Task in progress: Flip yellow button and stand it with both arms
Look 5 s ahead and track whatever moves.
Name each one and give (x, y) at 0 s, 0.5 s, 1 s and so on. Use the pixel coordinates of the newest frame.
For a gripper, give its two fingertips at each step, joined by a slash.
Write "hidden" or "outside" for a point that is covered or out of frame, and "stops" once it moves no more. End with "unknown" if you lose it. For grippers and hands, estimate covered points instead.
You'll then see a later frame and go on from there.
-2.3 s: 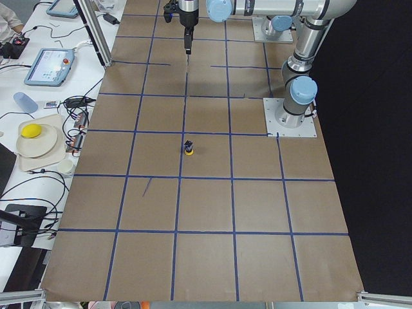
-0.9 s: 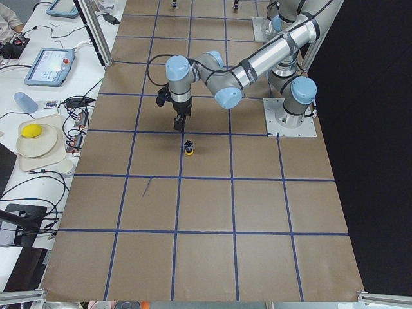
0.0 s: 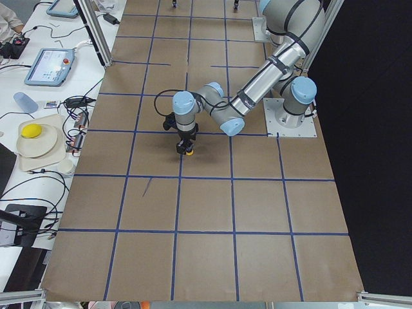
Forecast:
yellow and black push button: (189, 148) (188, 128) (187, 107) (188, 84) (194, 50) hidden hidden hidden hidden hidden hidden
robot's left gripper: (185, 154)/(193, 141) (185, 152)/(189, 145) (185, 134)/(188, 128) (188, 83)/(191, 75) (196, 35)/(198, 26) (209, 11)/(210, 2) (214, 0)/outside stops

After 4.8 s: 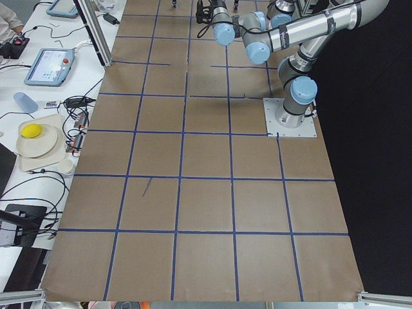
robot's left gripper: outside outside outside outside outside outside outside (214, 5)/outside (213, 22)/(214, 2) (206, 50)/(207, 32) (191, 62)/(192, 48)

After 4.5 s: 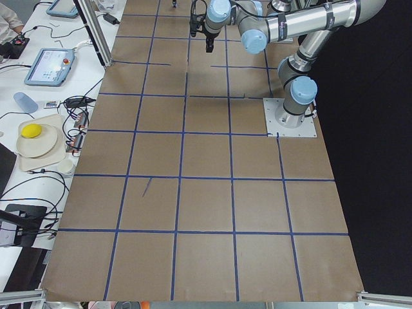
robot's left gripper: (208, 49)/(208, 30) (192, 62)/(192, 47) (189, 58)/(191, 46) (185, 60)/(188, 48) stops

